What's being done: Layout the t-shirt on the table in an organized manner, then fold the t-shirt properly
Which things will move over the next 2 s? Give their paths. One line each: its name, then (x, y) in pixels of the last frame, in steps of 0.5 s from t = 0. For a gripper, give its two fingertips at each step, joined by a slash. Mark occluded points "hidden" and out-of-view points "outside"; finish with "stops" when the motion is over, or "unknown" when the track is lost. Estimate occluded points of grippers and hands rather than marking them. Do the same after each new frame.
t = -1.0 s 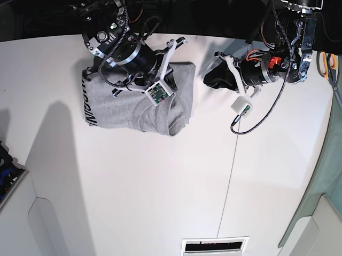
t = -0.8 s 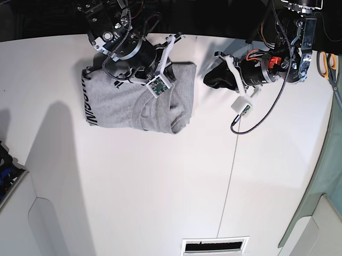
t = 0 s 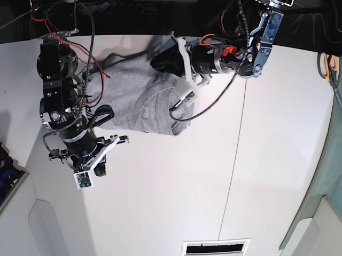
grey t-shirt with black lettering: (140, 94) (139, 103) (145, 103) (149, 104) (150, 104)
robot's left gripper: (154, 67)/(151, 64) (163, 81)/(160, 79) (173, 120)/(170, 119) (199, 126)/(196, 124) (218, 79)/(215, 76)
robot's right gripper: (109, 174)/(109, 174) (118, 139)/(118, 139) (131, 103)/(131, 103) (125, 114)/(125, 114) (86, 91)/(86, 91)

